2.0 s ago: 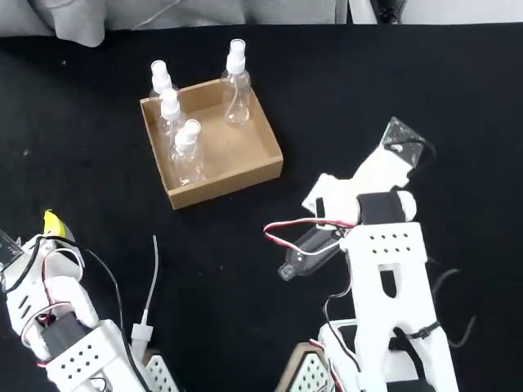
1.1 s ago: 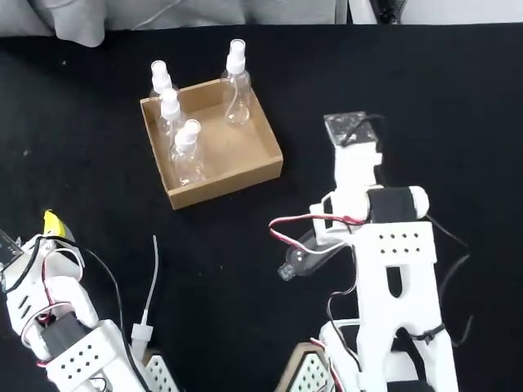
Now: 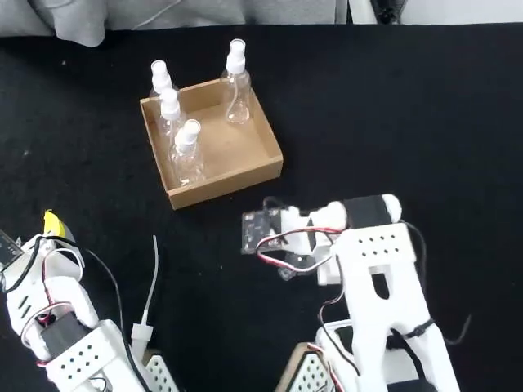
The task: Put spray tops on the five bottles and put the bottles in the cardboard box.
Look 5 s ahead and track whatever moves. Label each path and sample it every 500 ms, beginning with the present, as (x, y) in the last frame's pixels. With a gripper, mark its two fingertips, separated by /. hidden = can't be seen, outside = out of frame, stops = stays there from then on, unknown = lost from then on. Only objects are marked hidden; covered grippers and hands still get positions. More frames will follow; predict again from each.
clear plastic bottle: (320, 247) (320, 247) (320, 247) (320, 247) hidden hidden hidden (334, 270) (336, 271) (338, 271) (335, 263)
right gripper: (342, 269)/(345, 222) (334, 275)/(337, 222) (336, 276)/(346, 217) (336, 278)/(353, 221) (330, 280)/(349, 238) (327, 280)/(344, 244) (328, 281)/(341, 248) (330, 285)/(340, 251) (330, 287)/(341, 253) (330, 286)/(343, 254) (327, 278)/(342, 246)

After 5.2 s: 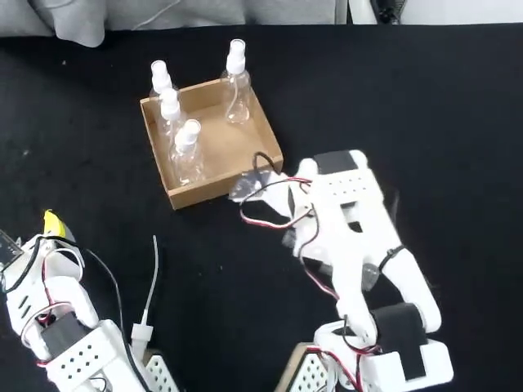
clear plastic bottle: (333, 259) (296, 261) (278, 259) (285, 237) (306, 207) (335, 186) (342, 180) stops
left gripper: (49, 212)/(44, 217) (51, 214)/(46, 220) (55, 213)/(50, 218) (58, 214)/(53, 219) (65, 214)/(60, 220) (112, 222)/(105, 227) (142, 240)/(134, 243) (154, 259)/(145, 261) (164, 277)/(151, 277) (166, 287)/(140, 283) (154, 288)/(123, 282)
right gripper: (324, 274)/(340, 242) (291, 278)/(310, 247) (270, 276)/(294, 246) (270, 247)/(302, 223) (283, 209)/(325, 192) (308, 187)/(355, 177) (314, 180)/(362, 173) stops

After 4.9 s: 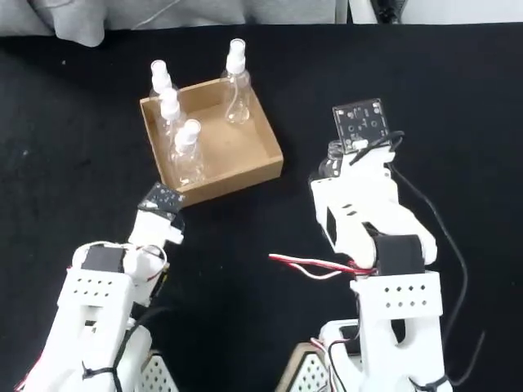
white spray top with tube: hidden hidden (114, 299) (101, 290) (77, 288) (65, 291) stops
left gripper: (159, 290)/(127, 284) (140, 281)/(110, 277) (127, 275)/(95, 275) (106, 254)/(74, 261) (72, 246)/(39, 264) (51, 252)/(13, 288) (44, 262)/(8, 303) (39, 271)/(8, 304) (40, 279)/(12, 306) (44, 286)/(20, 308) (57, 290)/(31, 311)

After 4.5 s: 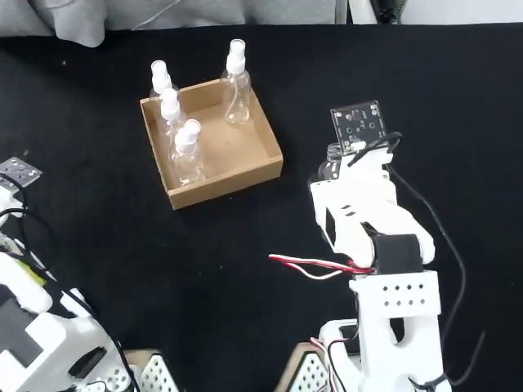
white spray top with tube: (62, 291) (62, 291) (62, 290) (62, 289) (74, 274) (74, 274) (72, 276) (70, 294) (68, 314) stops
left gripper: (44, 286)/(20, 308) (57, 290)/(31, 311) (64, 289)/(39, 310) (63, 280)/(41, 302) (60, 246)/(29, 278) (56, 234)/(22, 268) (43, 244)/(12, 277) (39, 276)/(10, 306) (39, 314)/(10, 340) (39, 311)/(13, 337) (55, 311)/(29, 322)

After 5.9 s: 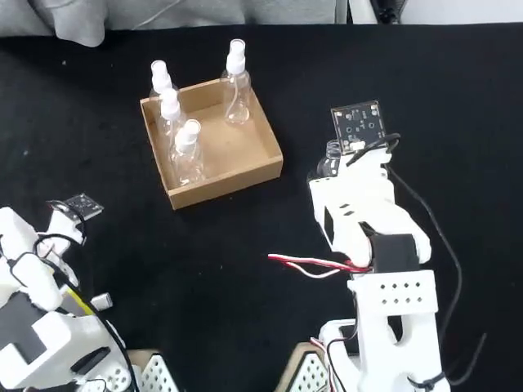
clear plastic bottle: (338, 178) (338, 178) (338, 178) (338, 178) (338, 178) (338, 178) (338, 178) (338, 178) (338, 178) (331, 179) (316, 185)
white spray top with tube: (69, 314) (65, 292) (66, 294) (67, 293) (68, 293) (70, 294) (71, 295) (74, 298) (75, 301) hidden hidden
left gripper: (90, 316)/(65, 293) (80, 307)/(64, 286) (83, 299)/(61, 283) (85, 294)/(60, 280) (80, 290)/(59, 274) (92, 285)/(71, 274) (97, 295)/(78, 277) (98, 300)/(84, 283) (93, 295)/(82, 281) (85, 272)/(73, 263) (85, 243)/(72, 240)
right gripper: (311, 177)/(359, 170) (311, 177)/(359, 170) (311, 177)/(359, 170) (311, 177)/(359, 170) (311, 177)/(359, 170) (311, 177)/(359, 170) (311, 177)/(359, 170) (311, 177)/(359, 170) (311, 177)/(359, 170) (303, 179)/(351, 170) (289, 184)/(335, 171)

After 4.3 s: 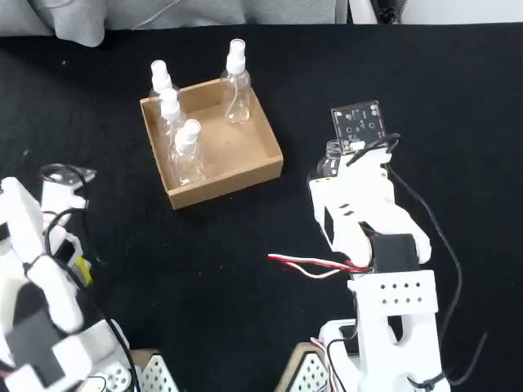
clear plastic bottle: (338, 178) (320, 181) (310, 189) (300, 198) (288, 207) (274, 214) (262, 222) (256, 227) (254, 228) (252, 230) (250, 235)
white spray top with tube: hidden hidden hidden (105, 229) (106, 199) (110, 175) (118, 174) (109, 170) (102, 163) (128, 155) (135, 158)
left gripper: (87, 284)/(75, 272) (83, 255)/(70, 249) (87, 225)/(75, 228) (91, 195)/(80, 206) (97, 163)/(84, 178) (102, 143)/(89, 160) (103, 143)/(92, 161) (91, 141)/(81, 159) (82, 135)/(74, 153) (107, 124)/(98, 145) (115, 127)/(105, 147)
right gripper: (311, 177)/(359, 170) (293, 180)/(339, 169) (284, 189)/(329, 175) (275, 198)/(319, 181) (263, 207)/(305, 187) (250, 214)/(290, 192) (238, 222)/(276, 198) (233, 229)/(270, 201) (233, 232)/(268, 199) (232, 237)/(262, 199) (230, 244)/(256, 203)

